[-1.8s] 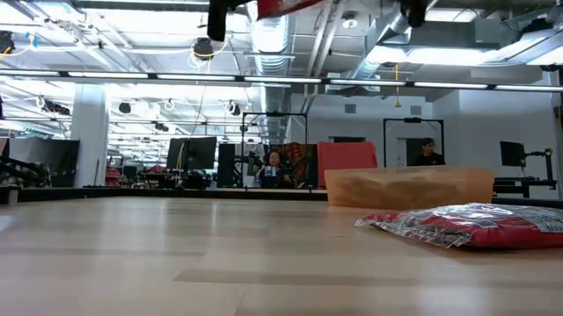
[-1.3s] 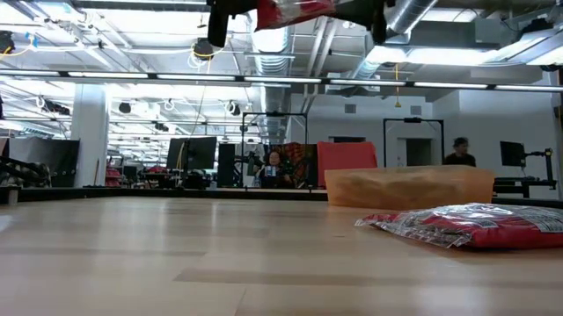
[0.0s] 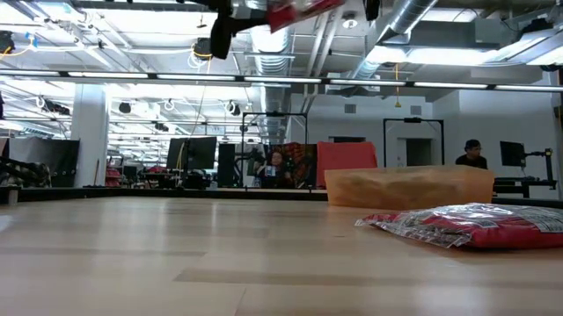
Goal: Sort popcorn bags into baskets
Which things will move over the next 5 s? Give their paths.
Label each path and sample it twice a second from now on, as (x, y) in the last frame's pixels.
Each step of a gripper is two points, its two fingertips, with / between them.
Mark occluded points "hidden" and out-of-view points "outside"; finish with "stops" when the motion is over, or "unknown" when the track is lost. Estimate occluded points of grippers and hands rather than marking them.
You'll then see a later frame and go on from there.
red popcorn bag: (305, 8) (327, 2) hidden hidden (302, 2) (304, 2) (299, 2) (292, 42) (371, 85) (397, 117) (422, 148)
robot's left gripper: (286, 13)/outside (290, 16)/outside outside outside outside outside outside (290, 42)/(290, 41) (369, 79)/(370, 79) (423, 112)/(423, 111) (423, 146)/(428, 141)

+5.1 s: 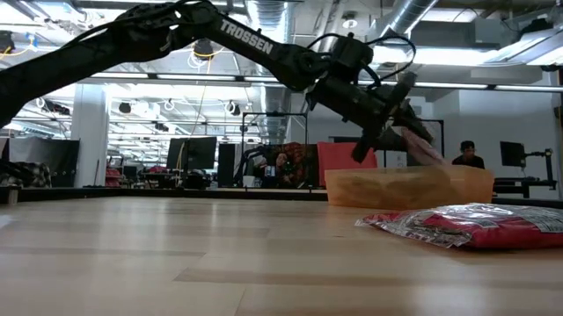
red popcorn bag: (428, 154) (422, 171) stops
red popcorn bag: (475, 226) (475, 226) (475, 226) (475, 226) (475, 226) (475, 228) (464, 216) (433, 159) (398, 38) hidden (350, 2)
robot's left gripper: (424, 147)/(432, 138) (402, 136)/(419, 123) (340, 96)/(349, 73) (294, 55)/(294, 28) (208, 60)/(204, 24) (157, 75)/(166, 39) (169, 77)/(183, 46) (205, 57)/(220, 27) (257, 9)/outside outside outside
robot's right gripper: outside outside outside/(478, 2) (561, 105)/(541, 111) outside/(550, 175) outside/(486, 218) (495, 248)/(481, 237) (459, 147)/(459, 147) outside outside outside

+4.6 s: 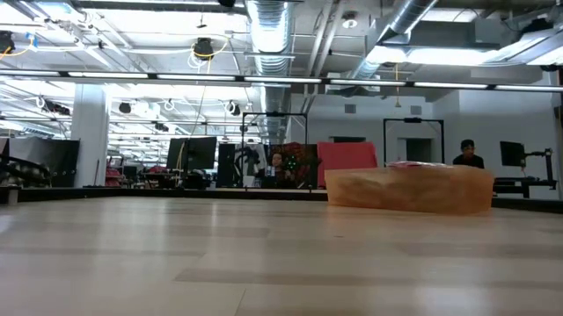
red popcorn bag: hidden (350, 2) hidden (324, 43) (343, 70) (376, 116) (372, 129) (369, 142) (369, 149) stops
robot's left gripper: outside outside outside (319, 29)/(319, 28) (342, 52)/(343, 51) (371, 100)/(372, 100) (360, 128)/(361, 127) (360, 132)/(367, 124) (368, 124)/(373, 118) (365, 127)/(371, 124) (368, 127)/(372, 127)

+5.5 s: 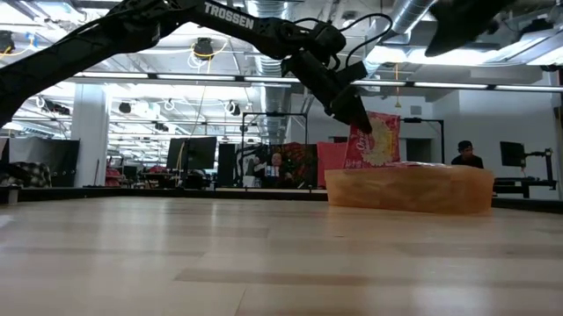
red popcorn bag: (371, 149) (371, 149) (371, 153) (371, 163) (370, 172) (369, 179) (370, 179) (371, 180) stops
robot's left gripper: (368, 129)/(372, 129) (368, 129)/(372, 130) (363, 128)/(368, 130) (356, 127)/(362, 129) (357, 131)/(365, 132) (340, 136)/(351, 135) (336, 126)/(347, 124) (334, 127)/(345, 125) (332, 130)/(343, 128) stops
robot's right gripper: (427, 55)/(432, 55) (382, 96)/(386, 97) (385, 120)/(389, 120) (391, 131)/(394, 131) (392, 130)/(396, 130) (376, 152)/(381, 152) (380, 166)/(384, 166) (387, 158)/(391, 158) (385, 171)/(389, 171) (389, 168)/(393, 167) (394, 168)/(397, 167)

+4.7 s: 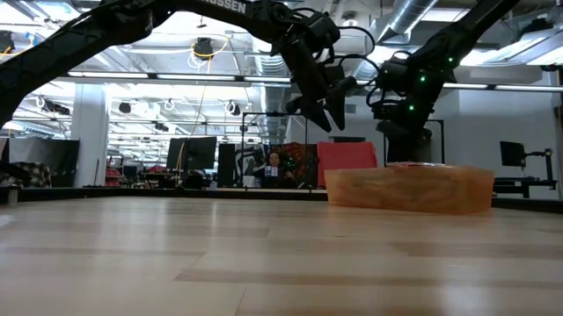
robot's left gripper: (332, 130)/(342, 128) (331, 131)/(342, 129) (337, 130)/(348, 127) (332, 8)/outside outside (219, 18)/outside (168, 82)/(169, 66) (155, 78)/(155, 62) (153, 100)/(155, 82) stops
robot's right gripper: (388, 166)/(392, 166) (399, 171)/(403, 170) (392, 160)/(395, 159) (425, 28)/(424, 32) outside (474, 16)/(471, 26) (476, 16)/(473, 26) (491, 13)/(487, 23) (469, 11)/(465, 22) (467, 31)/(465, 42) (447, 28)/(443, 39)

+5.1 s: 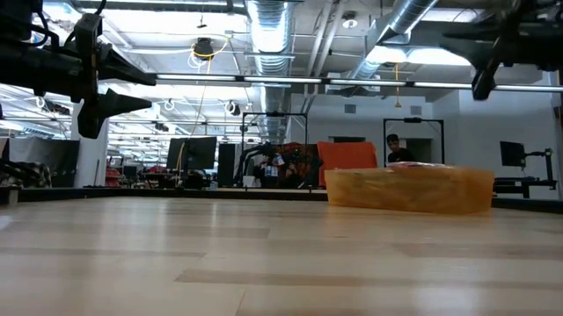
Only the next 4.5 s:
robot's right gripper: (443, 34)/(440, 45) (439, 78)/(438, 90) (445, 106)/(446, 117) stops

